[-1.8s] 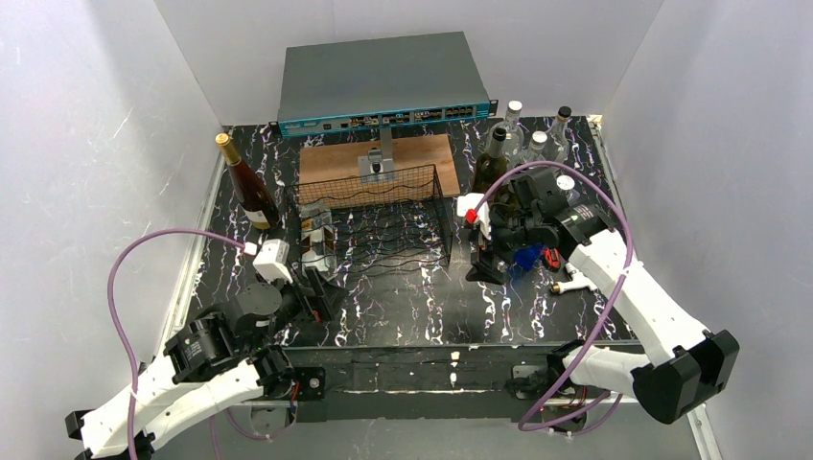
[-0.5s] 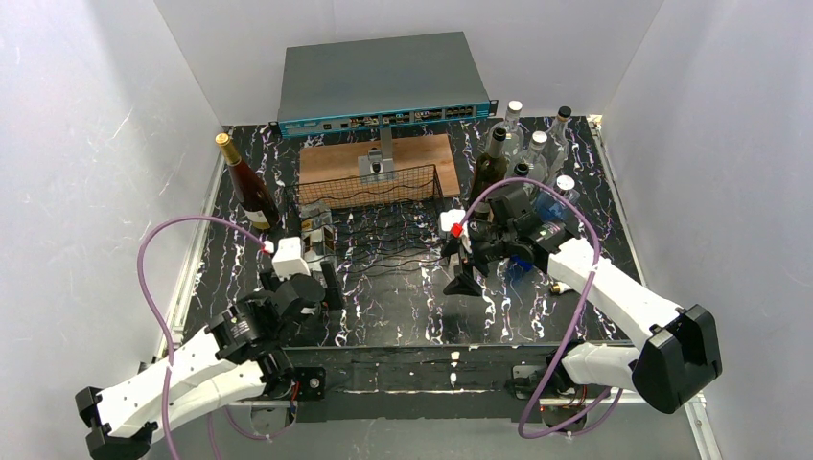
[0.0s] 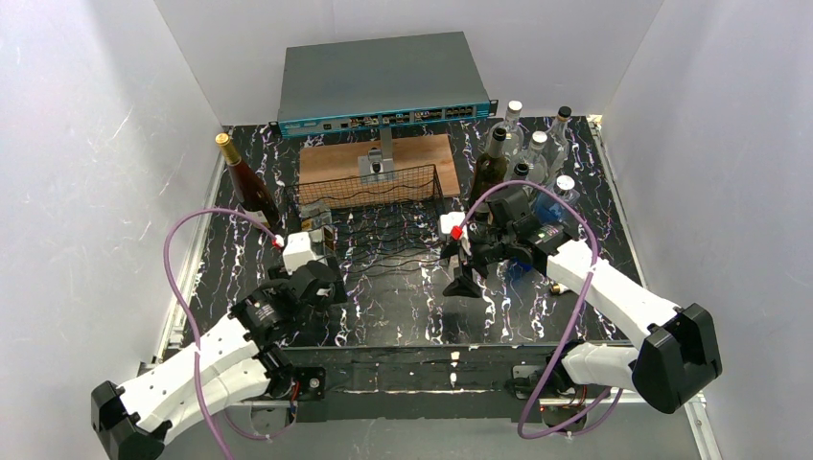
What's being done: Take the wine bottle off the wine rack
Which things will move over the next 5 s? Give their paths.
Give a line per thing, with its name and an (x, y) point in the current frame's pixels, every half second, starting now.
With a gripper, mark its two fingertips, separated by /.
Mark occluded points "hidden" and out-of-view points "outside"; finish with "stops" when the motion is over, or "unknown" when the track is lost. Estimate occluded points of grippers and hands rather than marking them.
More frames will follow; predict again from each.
left gripper: (342, 302)/(333, 274) (339, 304)/(328, 277) (338, 298)/(324, 277) (337, 298)/(323, 279) (336, 301)/(323, 283) (334, 302)/(323, 286) (334, 302)/(323, 287) (333, 302)/(322, 288) (332, 309)/(320, 295) (331, 313)/(319, 300) (329, 316)/(318, 304)

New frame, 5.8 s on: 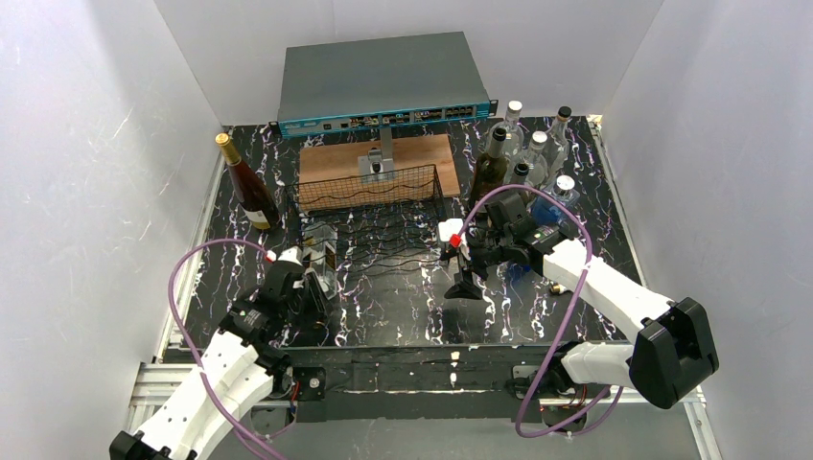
clear square glass bottle: (320, 266) (321, 271) (323, 279) (324, 285) (329, 292) (333, 298) (342, 303) (358, 303) (383, 297) (398, 292) (408, 291)
left gripper: (325, 320)/(315, 310) (324, 326)/(314, 316) (320, 333)/(311, 323) (316, 338)/(307, 329) (312, 344)/(305, 334) (309, 350)/(304, 339) (313, 352)/(308, 339) (325, 347)/(318, 335) (351, 332)/(342, 321) (372, 321)/(363, 309) (388, 313)/(378, 301)
right gripper: (445, 296)/(441, 259) (445, 296)/(441, 259) (446, 297)/(441, 261) (446, 299)/(441, 262) (446, 308)/(437, 270) (446, 315)/(433, 277) (445, 317)/(432, 279) (440, 312)/(428, 276) (424, 307)/(411, 275) (417, 311)/(401, 278) (419, 315)/(403, 280)

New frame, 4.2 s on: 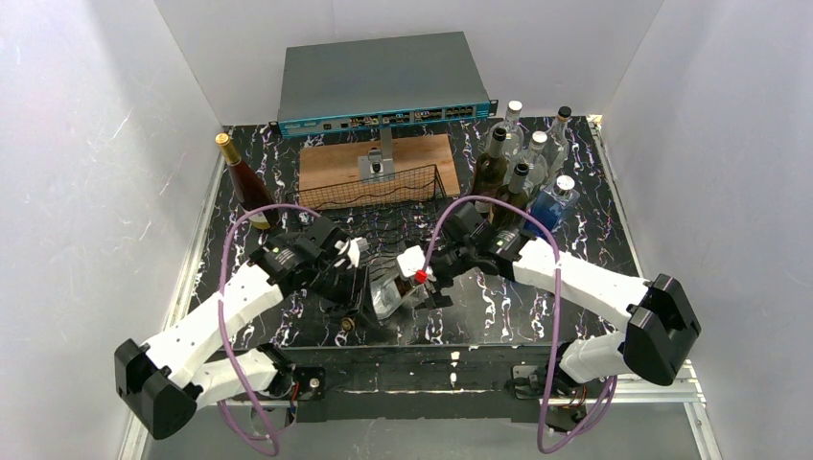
clear square glass bottle: (391, 295) (402, 291) (409, 293) (414, 298) (419, 299) (423, 297) (426, 296) (426, 295) (416, 296) (408, 297) (404, 296)
left gripper: (362, 325)/(352, 314) (377, 318)/(367, 307) (393, 311)/(383, 298) (401, 298)/(387, 282) (401, 285)/(388, 260) (402, 296)/(391, 258) (410, 298)/(402, 260) (412, 286)/(404, 263) (406, 277)/(398, 261) stops
right gripper: (417, 309)/(401, 278) (418, 312)/(401, 278) (421, 316)/(405, 282) (425, 317)/(411, 282) (428, 315)/(416, 282) (427, 314)/(420, 279) (425, 313)/(422, 277) (423, 312)/(420, 274) (429, 300)/(422, 262) (442, 287)/(438, 250) (459, 277)/(461, 242)

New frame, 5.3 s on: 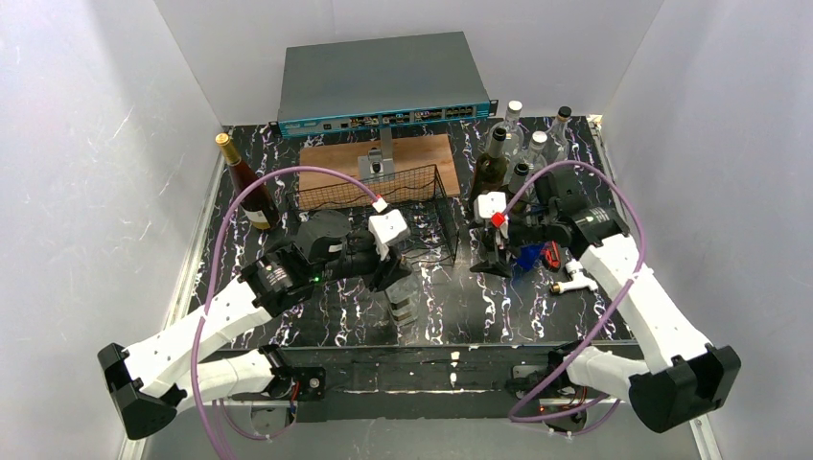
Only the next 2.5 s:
left gripper: (408, 272)/(401, 258) (414, 266)/(400, 249) (394, 265)/(390, 241) (344, 268)/(363, 233) (319, 254)/(323, 216) (297, 250)/(293, 213)
right gripper: (471, 269)/(476, 236) (489, 249)/(499, 221) (515, 232)/(519, 205) (549, 217)/(535, 189) (564, 194)/(560, 161) (601, 175)/(610, 142)

